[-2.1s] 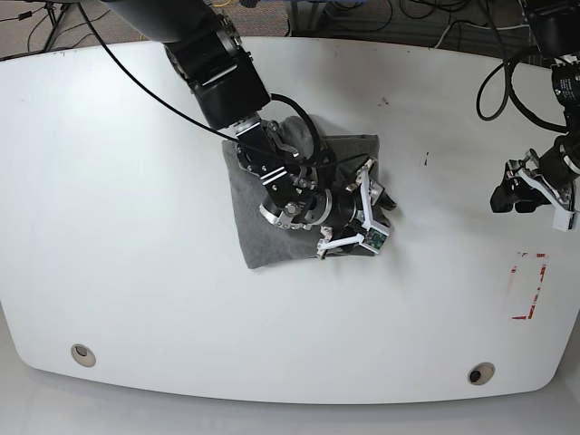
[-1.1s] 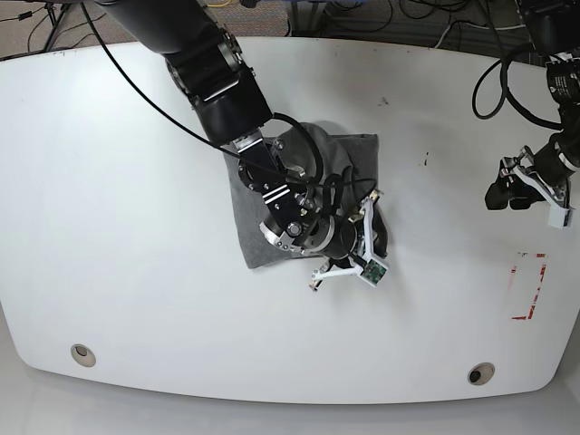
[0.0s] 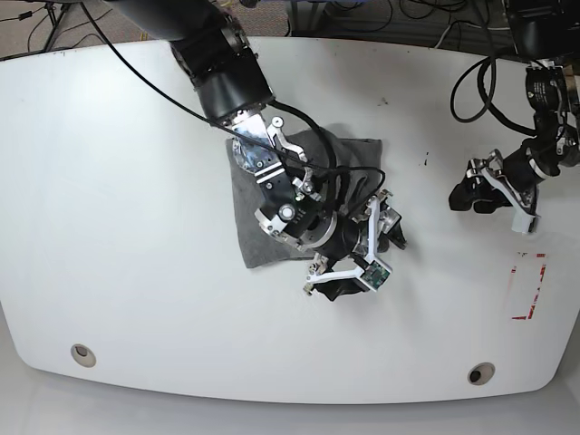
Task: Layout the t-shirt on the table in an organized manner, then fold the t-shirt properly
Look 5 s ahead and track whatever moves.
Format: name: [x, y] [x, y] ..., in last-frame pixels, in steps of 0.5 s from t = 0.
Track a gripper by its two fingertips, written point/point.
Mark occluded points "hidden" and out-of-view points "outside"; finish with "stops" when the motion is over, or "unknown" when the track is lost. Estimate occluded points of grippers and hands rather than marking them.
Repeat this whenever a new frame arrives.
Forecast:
grey t-shirt: [306, 198] [306, 199] [306, 199] [306, 199] [306, 199] [307, 200] [322, 198] [333, 193] stops
robot's left gripper: [478, 215]/[457, 212] [477, 218]/[456, 216] [477, 218]/[456, 216] [477, 217]/[456, 214] [477, 216]/[456, 213] [477, 216]/[456, 213] [476, 212]/[456, 210] [476, 211]/[456, 208] [483, 214]/[462, 211] [405, 213]/[382, 199] [343, 183]/[336, 178]
robot's right gripper: [397, 254]/[365, 289] [379, 190]/[351, 216] [359, 173]/[342, 188] [359, 162]/[345, 175] [353, 171]/[352, 172] [363, 180]/[362, 181] [390, 193]/[389, 194] [402, 184]/[401, 186] [423, 197]/[397, 226] [315, 246]/[302, 256] [291, 249]/[285, 252]

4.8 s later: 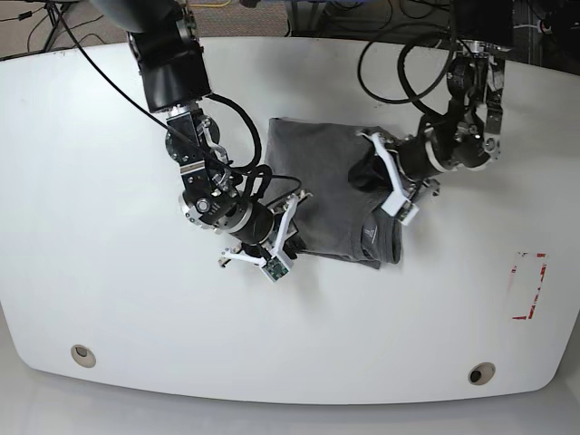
grey t-shirt: [333, 192] [332, 189] [320, 197] [338, 203] [348, 205] [349, 205] [350, 206] [387, 204] [474, 186] [542, 165] [565, 151]
robot's left gripper: [356, 191]/[348, 186] [351, 179]/[345, 174] [363, 214]/[357, 210] [370, 238]/[364, 233] [389, 259]/[382, 254] [359, 287]/[351, 282] [312, 246]/[299, 239] [362, 220]/[350, 215] [454, 198]/[443, 191] [522, 176]/[511, 170] [553, 172]/[542, 167]
robot's right gripper: [300, 253]/[293, 257] [269, 236]/[264, 239] [246, 203]/[241, 205] [287, 167]/[282, 169] [295, 171]/[290, 174] [246, 203]/[241, 206] [208, 216]/[202, 219] [195, 215]/[189, 217] [196, 216]/[190, 218] [197, 210]/[191, 213] [201, 198]/[195, 201]

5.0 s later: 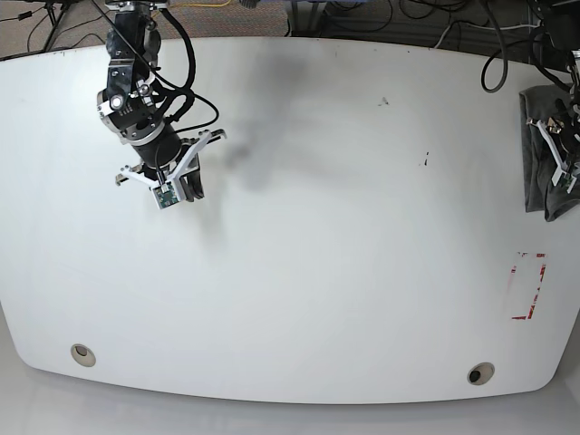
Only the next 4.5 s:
robot's left gripper: [553, 172]/[542, 167] [487, 238]/[475, 232] [435, 191]/[420, 189] [420, 65]/[405, 62] outside outside outside [388, 1]/outside [401, 15]/[390, 14] [399, 10]/[388, 8]
robot's right gripper: [201, 198]/[195, 201] [198, 206]/[192, 209] [174, 180]/[168, 182] [183, 83]/[177, 84] outside outside outside outside [224, 1]/[220, 1] [234, 2]/[230, 1]

